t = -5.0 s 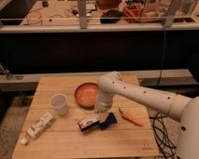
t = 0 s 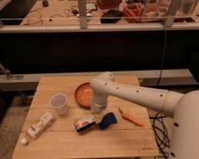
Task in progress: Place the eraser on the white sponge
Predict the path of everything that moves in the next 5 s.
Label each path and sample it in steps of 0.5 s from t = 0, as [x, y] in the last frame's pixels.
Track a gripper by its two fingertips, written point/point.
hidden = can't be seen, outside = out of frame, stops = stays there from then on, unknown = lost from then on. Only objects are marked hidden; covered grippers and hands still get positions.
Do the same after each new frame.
robot's right gripper: [98, 122]/[94, 115] [99, 120]/[97, 117] [97, 121]/[94, 115] [96, 119]/[95, 117] [98, 119]/[96, 117] [99, 120]/[97, 116] [99, 120]/[97, 117] [98, 122]/[95, 116] [98, 121]/[96, 117] [97, 121]/[95, 117] [99, 121]/[97, 118]

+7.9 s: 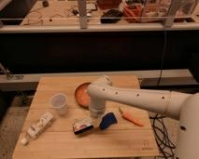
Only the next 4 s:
black eraser with white label: [84, 126] [83, 127] [90, 126] [100, 125] [107, 125] [109, 124] [107, 119] [106, 117] [106, 117]
robot's right gripper: [95, 122]/[94, 120] [95, 124]/[94, 120] [102, 122]/[102, 121] [112, 121]/[112, 120] [119, 122]/[118, 121] [120, 121]/[120, 120] [117, 115]/[117, 113] [117, 117]/[115, 111] [121, 124]/[113, 107]

